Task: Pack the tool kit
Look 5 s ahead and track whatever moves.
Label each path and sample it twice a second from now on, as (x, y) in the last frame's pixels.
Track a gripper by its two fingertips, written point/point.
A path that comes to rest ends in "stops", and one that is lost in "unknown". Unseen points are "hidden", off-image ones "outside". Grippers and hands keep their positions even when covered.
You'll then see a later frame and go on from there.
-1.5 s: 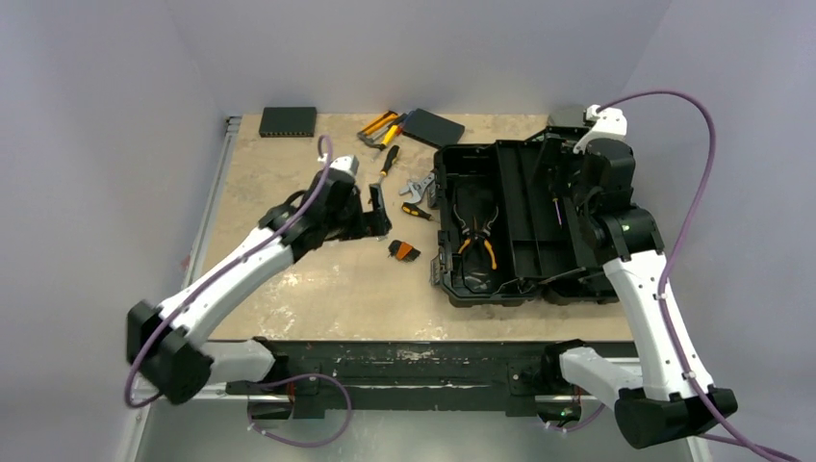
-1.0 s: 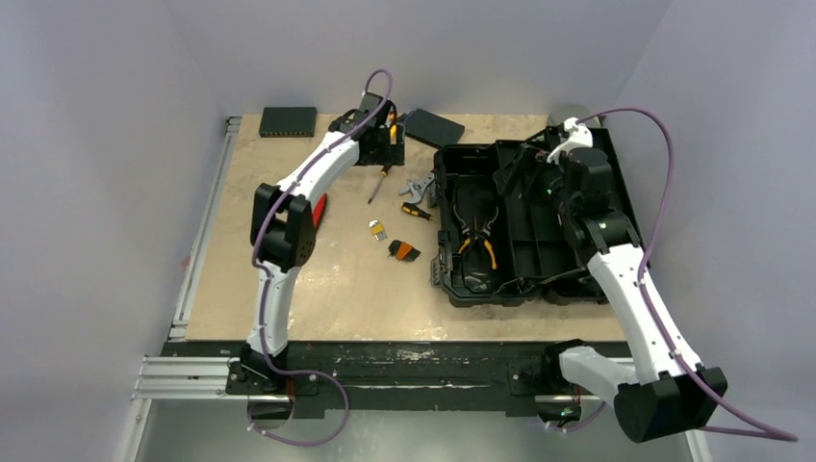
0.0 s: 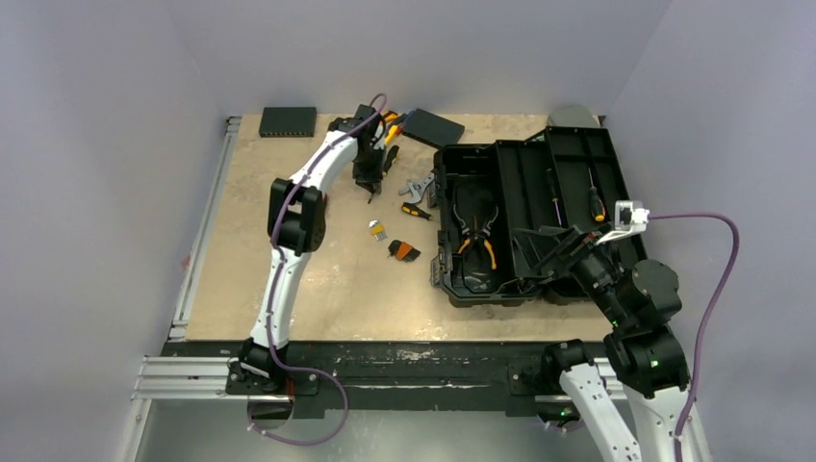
large black and yellow screwdriver: (384, 172) (378, 192) (373, 212) (369, 230) (364, 244) (364, 249) (370, 224) (376, 200) (433, 161) hidden hidden
left gripper: (377, 191)/(370, 191) (371, 210)/(364, 213) (364, 229)/(358, 234) (358, 248)/(353, 254) (355, 265)/(350, 272) (355, 269)/(351, 278) (341, 260)/(353, 278) (327, 250)/(355, 277) (327, 257)/(355, 285) (329, 257)/(356, 282) (342, 239)/(369, 262)
right gripper: (514, 235)/(525, 277) (483, 234)/(497, 266) (452, 234)/(468, 255) (413, 232)/(437, 245) (367, 228)/(381, 239) (360, 239)/(373, 249) (365, 222)/(378, 234) (370, 206)/(383, 218) (444, 194)/(456, 205) (534, 197)/(546, 203) (553, 190)/(566, 195)

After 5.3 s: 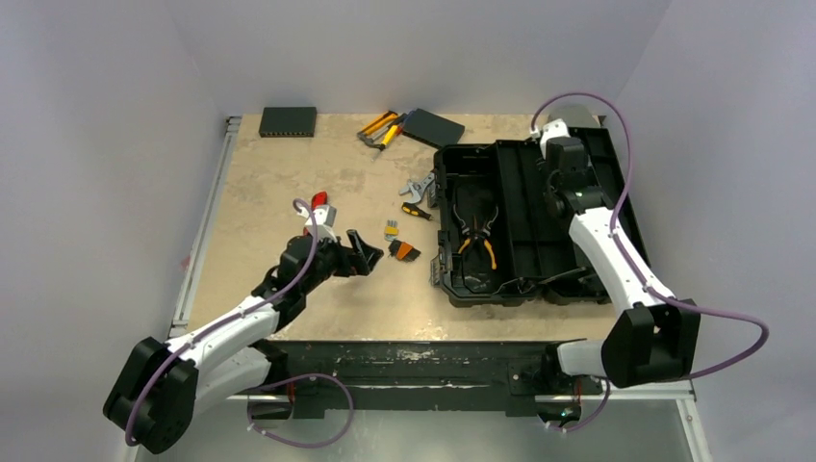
small black and orange screwdriver: (418, 212) (418, 212) (418, 212) (418, 212) (418, 212) (416, 212) (409, 213) hidden hidden hidden (549, 200)
left gripper: (352, 232)/(381, 254) (358, 226)/(385, 251) (344, 221)/(365, 250) (328, 221)/(347, 255) (330, 222)/(348, 257) (332, 223)/(350, 259) (334, 223)/(352, 259) (338, 224)/(355, 259) (344, 225)/(360, 259) stops
right gripper: (552, 186)/(567, 191) (532, 170)/(555, 181) (406, 185)/(425, 218) (369, 203)/(395, 228) (383, 204)/(404, 220) (394, 203)/(411, 212) (412, 187)/(425, 195) (468, 168)/(481, 177) (504, 179)/(517, 186) (499, 177)/(519, 186) (423, 184)/(449, 213)

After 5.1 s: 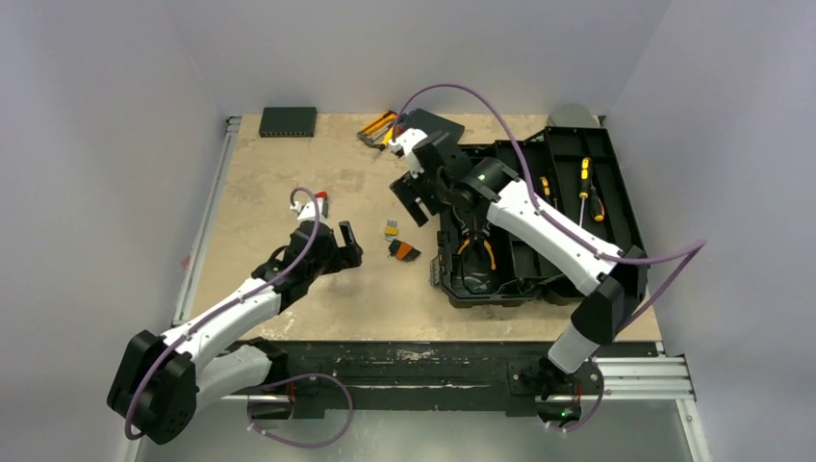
left gripper: (344, 223)/(362, 258) (324, 224)/(345, 257) (317, 225)/(339, 257) (319, 226)/(340, 258) (319, 226)/(340, 258) (319, 226)/(340, 258) (319, 226)/(341, 258) (320, 226)/(342, 259) (323, 225)/(344, 260) stops
right gripper: (395, 186)/(422, 223) (372, 225)/(401, 252) (366, 240)/(397, 263) (374, 240)/(403, 262) (383, 249)/(405, 264) (380, 227)/(398, 240) (482, 168)/(497, 178) (550, 169)/(565, 177) (557, 175)/(577, 184) (523, 181)/(544, 189) (466, 191)/(487, 195)

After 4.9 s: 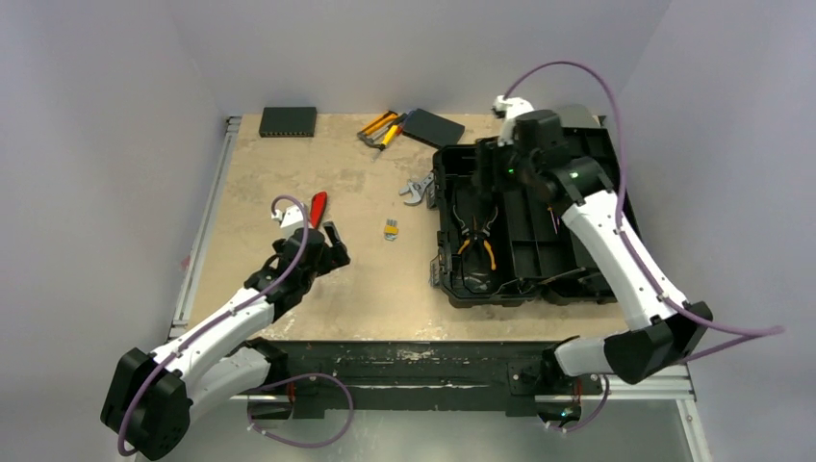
red utility knife: (315, 217) (315, 217) (315, 217) (315, 217) (315, 217) (315, 217) (315, 217) (315, 217) (311, 217) (309, 218) (322, 250)
left gripper: (329, 223)/(348, 260) (323, 217)/(342, 254) (315, 204)/(328, 238) (334, 219)/(296, 234) (327, 213)/(283, 227) (327, 220)/(287, 224) (326, 225)/(289, 224) (323, 236)/(293, 234) (318, 227)/(300, 226) (315, 223)/(301, 223) (329, 254)/(313, 253)
right gripper: (481, 186)/(501, 191) (383, 216)/(403, 216) (362, 208)/(381, 209) (377, 206)/(396, 207) (383, 207)/(402, 207) (389, 204)/(409, 204) (399, 202)/(419, 202) (408, 200)/(429, 201) stops

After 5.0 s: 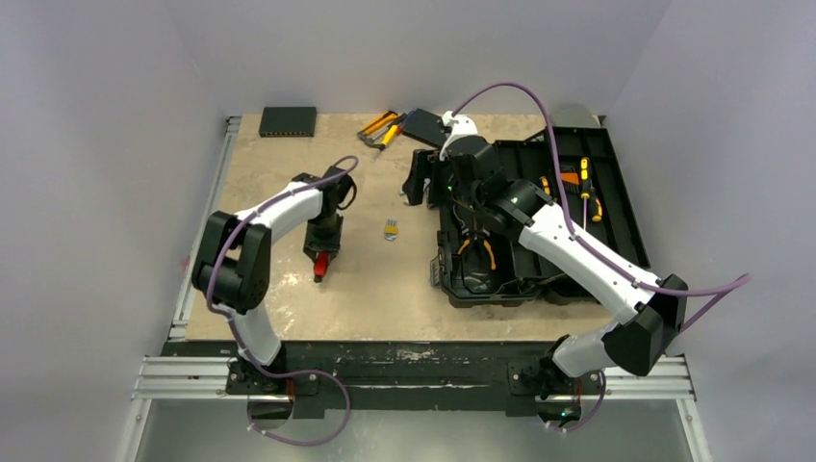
red utility knife: (323, 253) (348, 273) (364, 271) (365, 275) (365, 279) (367, 279) (387, 233) hidden hidden (515, 190) (516, 191)
left gripper: (330, 257)/(314, 255) (350, 262)/(343, 281) (358, 260)/(359, 280) (332, 250)/(347, 274) (306, 240)/(333, 269) (279, 243)/(310, 271) (286, 246)/(313, 273) (310, 246)/(334, 273) (319, 248)/(347, 273) stops
right gripper: (412, 203)/(433, 204) (413, 235)/(435, 237) (374, 268)/(393, 269) (365, 274)/(385, 274) (356, 281)/(378, 278) (359, 281)/(377, 280) (383, 242)/(398, 242) (466, 201)/(480, 203) (521, 186)/(535, 190) (513, 192)/(527, 193) (503, 188)/(523, 193)

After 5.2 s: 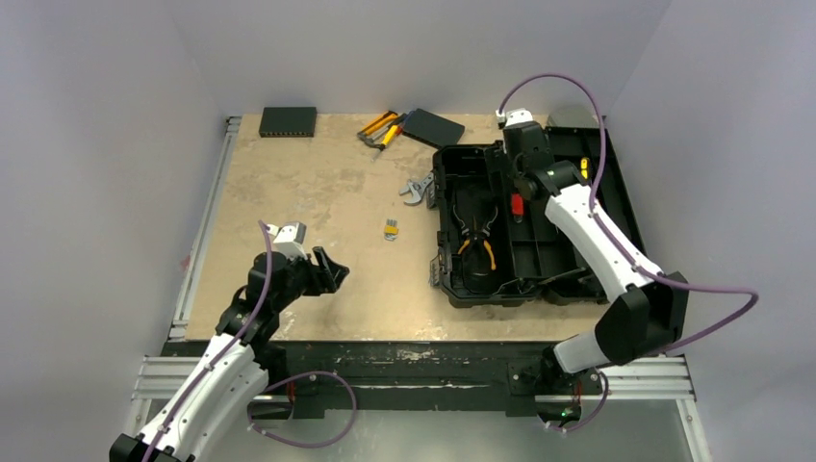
red-handled adjustable wrench: (423, 186) (423, 186) hidden hidden (423, 187) (419, 193) (393, 217) (376, 232) (376, 232) (384, 247) (387, 252)
small hex key set in yellow holder: (391, 230) (391, 230) (391, 230) (391, 230) (391, 230) (389, 232) (373, 244) (362, 253) stops
left gripper: (319, 248)/(348, 272) (324, 243)/(349, 271) (318, 238)/(344, 264) (311, 239)/(337, 261) (304, 239)/(329, 261) (306, 239)/(330, 262) (306, 239)/(330, 262) (309, 236)/(332, 261) (316, 229)/(339, 258) (338, 198)/(353, 232) (310, 191)/(343, 224)
right gripper: (497, 182)/(524, 191) (426, 219)/(447, 219) (387, 212)/(409, 219) (365, 192)/(387, 209) (385, 177)/(408, 194) (386, 186)/(410, 198) (369, 210)/(390, 218) (364, 231)/(382, 235) (380, 247)/(397, 248) (393, 269)/(411, 267) (374, 261)/(392, 256)

